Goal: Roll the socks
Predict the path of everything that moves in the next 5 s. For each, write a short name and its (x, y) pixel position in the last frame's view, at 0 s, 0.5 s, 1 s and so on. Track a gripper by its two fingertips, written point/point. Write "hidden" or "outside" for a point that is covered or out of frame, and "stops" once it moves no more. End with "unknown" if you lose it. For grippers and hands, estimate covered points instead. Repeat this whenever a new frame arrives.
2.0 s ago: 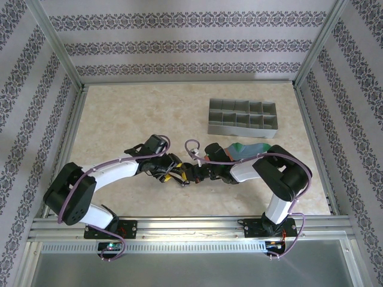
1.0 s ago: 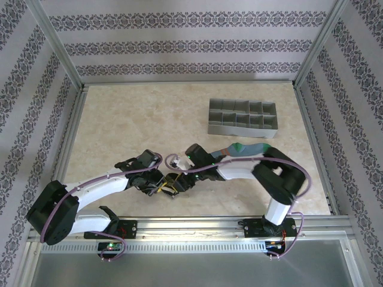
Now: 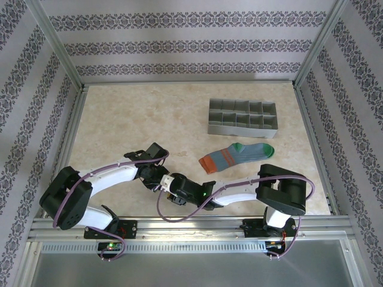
black striped sock: hidden (173, 180) (175, 177) (178, 176) (181, 175) hidden hidden (174, 178) hidden (171, 173) (171, 169)
robot's left gripper: (166, 186)/(167, 185) (159, 184)/(168, 170) (163, 175)/(170, 163) (171, 179)/(178, 170) (176, 175)/(177, 173) (172, 178)/(173, 176) (168, 177)/(172, 173) (167, 177)/(171, 172) (168, 177)/(171, 172) (166, 178)/(171, 169) (167, 173)/(173, 159)
robot's right gripper: (171, 192)/(175, 183) (175, 184)/(176, 183) (180, 180)/(181, 179) (183, 177)/(183, 177) (188, 180)/(195, 173) (177, 187)/(184, 173) (179, 185)/(183, 174) (181, 184)/(187, 172) (174, 184)/(183, 168) (173, 177)/(174, 174) (174, 173)/(175, 172)

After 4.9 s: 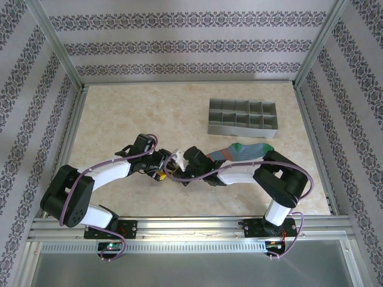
black striped sock: (171, 169) (172, 171) (178, 164) (183, 145) (187, 130) (187, 129) (193, 124) (212, 103) (214, 114) (215, 121) (214, 121)
robot's left gripper: (166, 173)/(173, 160) (168, 175)/(175, 161) (177, 164)/(178, 162) (183, 130)/(184, 128) (184, 129)/(185, 126) (184, 129)/(185, 126) (185, 131)/(187, 119) (171, 135)/(177, 120) (164, 155)/(171, 142) (163, 156)/(169, 144) (163, 157)/(169, 145)
robot's right gripper: (174, 174)/(175, 173) (174, 172)/(174, 172) (182, 167)/(194, 164) (190, 127)/(200, 142) (188, 125)/(193, 139) (187, 126)/(191, 136) (193, 124)/(194, 124) (218, 105)/(219, 106) (219, 116)/(220, 116) (215, 119)/(216, 119) (211, 122)/(219, 120)

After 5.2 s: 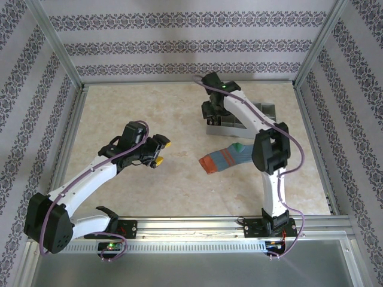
blue, green and orange sock: (236, 156) (236, 156) (235, 155) (220, 158) (205, 160) (190, 162) stops
robot's left gripper: (163, 157)/(169, 145) (202, 147)/(207, 145) (224, 158)/(228, 158) (167, 168)/(169, 166) (172, 171)/(174, 168) (186, 171)/(188, 165) (152, 160)/(155, 149) (141, 184)/(146, 176) (142, 185)/(147, 177) (143, 185)/(149, 177) (149, 184)/(154, 176)
robot's right gripper: (209, 115)/(223, 113) (243, 128)/(255, 132) (250, 134)/(262, 139) (228, 147)/(239, 148) (201, 154)/(213, 151) (201, 151)/(213, 146) (184, 194)/(187, 179) (177, 194)/(177, 184) (178, 190)/(178, 190) (178, 198)/(179, 188) (179, 189)/(179, 189)

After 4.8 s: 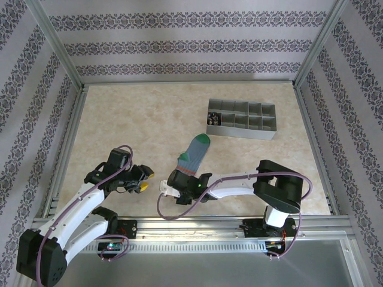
robot's left gripper: (148, 183)/(153, 175) (151, 185)/(156, 178) (161, 184)/(166, 179) (174, 179)/(179, 174) (173, 179)/(178, 173) (173, 182)/(178, 176) (178, 178)/(178, 178) (173, 183)/(173, 183) (172, 183)/(172, 183) (164, 183)/(170, 169) (169, 180)/(173, 170)
robot's right gripper: (177, 193)/(177, 191) (179, 185)/(179, 185) (184, 180)/(184, 180) (185, 178)/(185, 178) (184, 178)/(184, 178) (184, 177)/(184, 177) (185, 183)/(189, 179) (183, 197)/(185, 186) (179, 187)/(180, 183) (180, 182)/(180, 182) (181, 179)/(181, 179)

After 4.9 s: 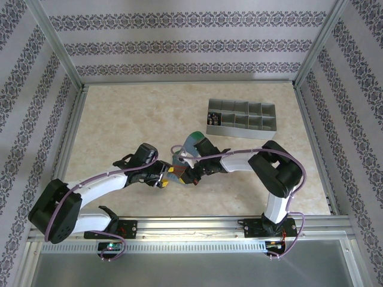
blue, green and orange sock: (186, 159) (187, 157) (184, 159) (181, 162) (179, 163) (180, 161) (181, 160) (180, 163) (180, 164) (181, 163) (182, 161)
robot's left gripper: (168, 180)/(172, 171) (173, 177)/(174, 175) (165, 185)/(165, 184) (164, 185)/(164, 185) (162, 187)/(164, 182) (162, 182)/(166, 172) (167, 181)/(168, 178) (165, 182)/(165, 182) (164, 185)/(164, 185) (156, 183)/(161, 171) (163, 179)/(167, 169)
robot's right gripper: (181, 180)/(181, 180) (181, 179)/(181, 179) (182, 196)/(185, 185) (172, 194)/(173, 184) (173, 185)/(173, 185) (176, 183)/(176, 183) (176, 183)/(176, 182) (181, 196)/(183, 185) (172, 192)/(172, 183) (172, 181)/(172, 181) (176, 178)/(176, 178)

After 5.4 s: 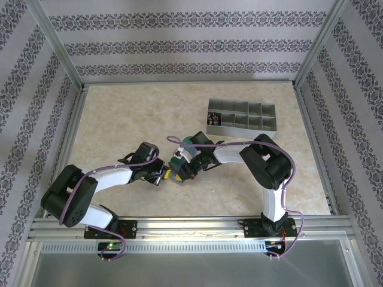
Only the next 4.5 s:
blue, green and orange sock: (183, 160) (179, 167) (179, 166) (177, 163) (177, 162) (181, 162) (178, 169) (175, 168) (172, 167) (171, 166)
robot's left gripper: (169, 173)/(169, 173) (163, 184)/(163, 184) (162, 185)/(162, 185) (155, 186)/(161, 171) (161, 182)/(165, 170) (167, 179)/(168, 176) (162, 185)/(162, 185) (162, 185)/(162, 185) (157, 185)/(161, 175) (157, 183)/(161, 171)
robot's right gripper: (177, 178)/(177, 178) (176, 196)/(177, 185) (169, 189)/(169, 184) (171, 182)/(171, 182) (173, 177)/(173, 177) (174, 178)/(174, 178) (175, 198)/(177, 187) (171, 190)/(171, 183) (170, 183)/(170, 183) (173, 178)/(173, 178)

